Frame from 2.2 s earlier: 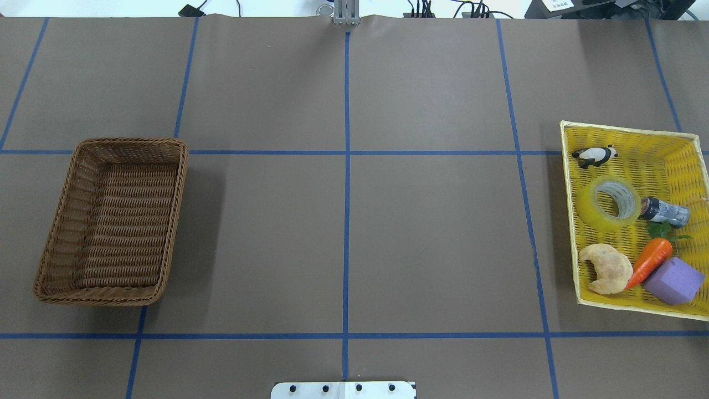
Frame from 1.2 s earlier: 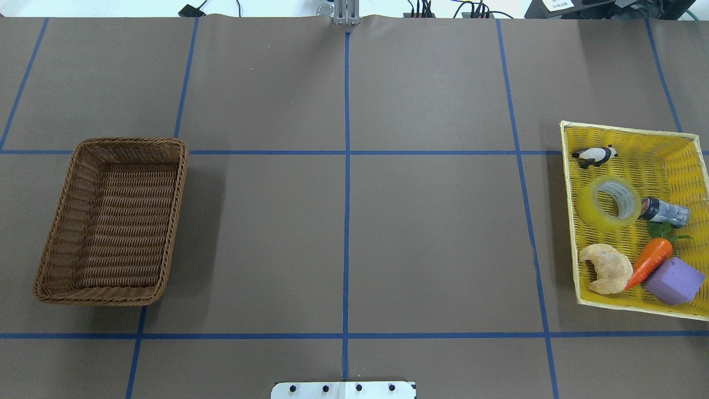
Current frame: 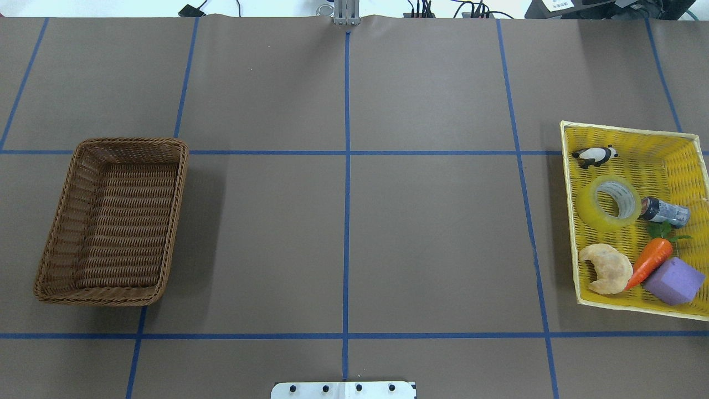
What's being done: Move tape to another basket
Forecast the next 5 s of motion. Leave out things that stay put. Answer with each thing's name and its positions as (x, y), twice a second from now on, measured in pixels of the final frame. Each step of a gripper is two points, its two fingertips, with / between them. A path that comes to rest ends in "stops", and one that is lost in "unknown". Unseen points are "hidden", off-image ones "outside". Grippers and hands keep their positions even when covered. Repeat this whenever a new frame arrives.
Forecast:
robot's right gripper: outside outside outside outside (676, 167)/(698, 138) (651, 179)/(670, 152) (631, 190)/(647, 163) (620, 197)/(636, 172) (617, 199)/(632, 175) (618, 201)/(630, 181) (618, 202)/(627, 188)

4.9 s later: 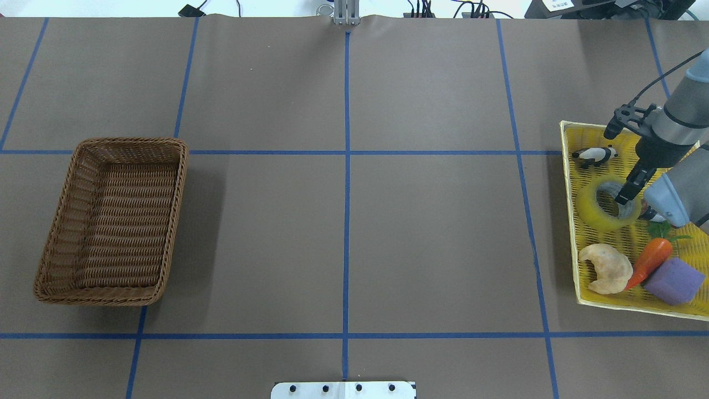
yellow tape roll: (608, 204) (611, 199) (627, 170) (600, 122) (566, 93) (526, 96) (481, 105) (423, 129) (373, 150) (358, 166) (354, 171)
robot's left gripper: outside outside outside outside outside outside/(17, 28) (121, 79)/(137, 49) (223, 122)/(236, 85) (293, 136)/(297, 88) (302, 130)/(300, 74) (320, 142)/(314, 82)
robot's right gripper: (618, 203)/(628, 186) (617, 193)/(620, 187) (634, 161)/(638, 156) (614, 118)/(621, 116) (580, 95)/(588, 94) (543, 91)/(549, 94) (489, 116)/(494, 121) (433, 139)/(438, 144) (386, 164)/(391, 170) (370, 183)/(376, 189) (367, 190)/(373, 195)

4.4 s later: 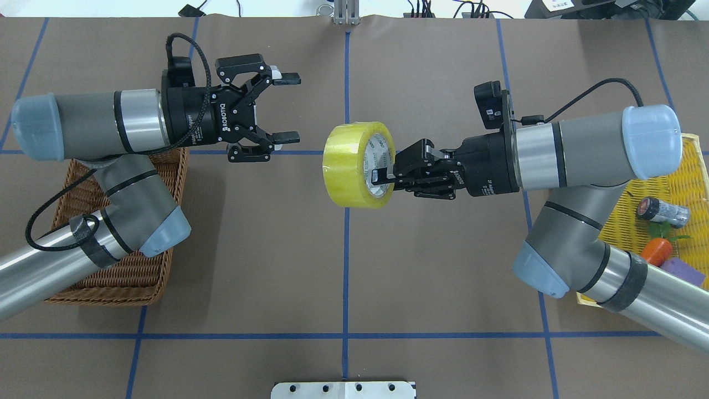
yellow tape roll: (359, 165) (355, 169) (350, 174) (347, 178) (344, 182) (341, 186) stops
robot's left gripper: (300, 133)/(300, 80) (315, 134)/(309, 74) (328, 156)/(324, 97) (333, 163)/(329, 104) (333, 169)/(329, 112) (334, 172)/(329, 114) (334, 172)/(330, 119) (338, 168)/(335, 126) (341, 165)/(338, 131) (343, 157)/(342, 141) (343, 158)/(342, 142)
robot's right gripper: (373, 178)/(379, 183) (367, 190)/(373, 195) (364, 188)/(370, 193) (362, 189)/(368, 195) (360, 193)/(366, 198) (354, 198)/(360, 203) (354, 199)/(360, 204) (354, 199)/(360, 204) (353, 199)/(359, 204) (353, 197)/(360, 203) (354, 187)/(375, 208)

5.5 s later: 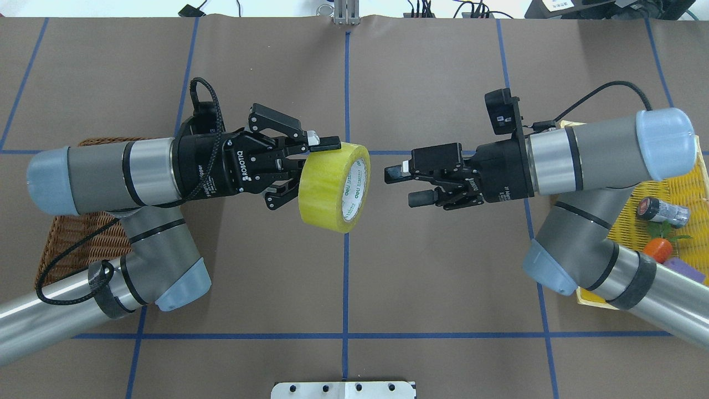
yellow tape roll: (335, 187) (316, 171) (261, 127) (184, 110) (117, 105) (87, 144) (84, 178) (112, 206) (120, 214) stops
robot's left gripper: (341, 159)/(339, 143) (325, 151)/(324, 137) (270, 89)/(271, 78) (200, 60)/(208, 54) (127, 100)/(138, 98) (85, 145)/(98, 145) (119, 175)/(131, 174) (130, 193)/(147, 192) (99, 191)/(145, 191) outside/(45, 156) outside
robot's right gripper: (387, 175)/(409, 198) (467, 119)/(487, 142) (544, 54)/(565, 74) (608, 25)/(638, 35) (664, 40)/(708, 31) (697, 87)/outside outside outside outside outside outside

